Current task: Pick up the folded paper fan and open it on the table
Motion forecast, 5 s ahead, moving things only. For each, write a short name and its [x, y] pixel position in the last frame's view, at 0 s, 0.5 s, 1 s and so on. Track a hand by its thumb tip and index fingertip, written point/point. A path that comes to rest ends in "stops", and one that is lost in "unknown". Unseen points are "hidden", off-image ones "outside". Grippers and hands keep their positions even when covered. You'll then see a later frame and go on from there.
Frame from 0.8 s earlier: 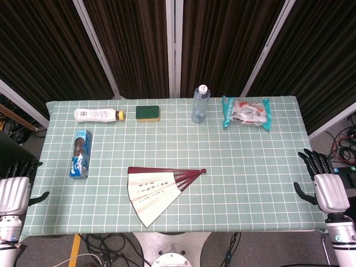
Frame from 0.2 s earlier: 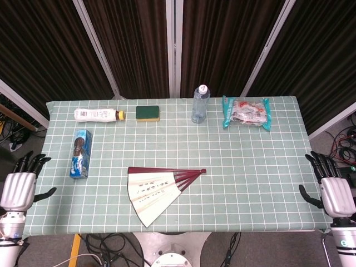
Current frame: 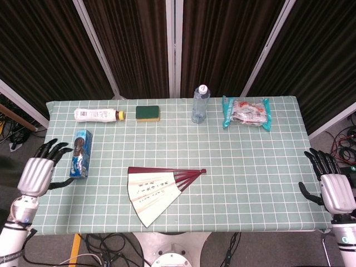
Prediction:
paper folding fan with dark red ribs: [156, 190] [156, 190] [156, 190] [156, 190] [156, 190] [155, 192] [150, 182] [150, 162] [154, 152] [161, 151] [164, 151]
left robot hand: [73, 179]/[73, 150] [133, 174]/[143, 152] [148, 175]/[157, 158] [161, 176]/[168, 163] [162, 177]/[169, 167] [162, 176]/[165, 170] [157, 169]/[158, 163] [148, 154]/[144, 148] [148, 148]/[142, 142] [155, 148]/[150, 143] [159, 150]/[154, 146]
right robot hand: [300, 182]/[305, 152] [300, 180]/[304, 149] [303, 181]/[306, 150] [305, 182]/[310, 150] [308, 182]/[314, 152] [309, 183]/[315, 152] [303, 182]/[308, 151] [258, 181]/[254, 153] [216, 175]/[207, 149] [186, 170]/[183, 144] [174, 158]/[169, 140]

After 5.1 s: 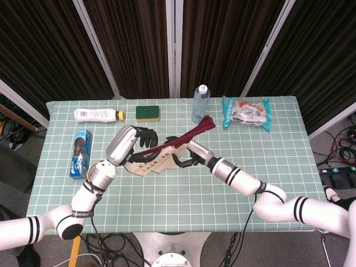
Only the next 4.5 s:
paper folding fan with dark red ribs: [164, 151] [167, 150] [171, 151] [175, 149] [178, 148] [177, 150] [174, 157] [179, 163] [181, 167] [181, 167]
left robot hand: [160, 151]/[154, 146] [147, 153]/[143, 149] [140, 159]/[139, 153] [137, 162]/[142, 153] [140, 164]/[147, 155] [147, 170]/[153, 160] [155, 182]/[164, 163] [159, 191]/[172, 163] [145, 185]/[157, 150] [122, 166]/[127, 131]
right robot hand: [173, 155]/[166, 139] [191, 146]/[184, 136] [211, 145]/[204, 137] [225, 145]/[219, 138] [231, 146]/[226, 139] [238, 151]/[234, 142] [244, 160]/[238, 145] [254, 165]/[250, 140] [267, 168]/[266, 137] [277, 166]/[278, 137]

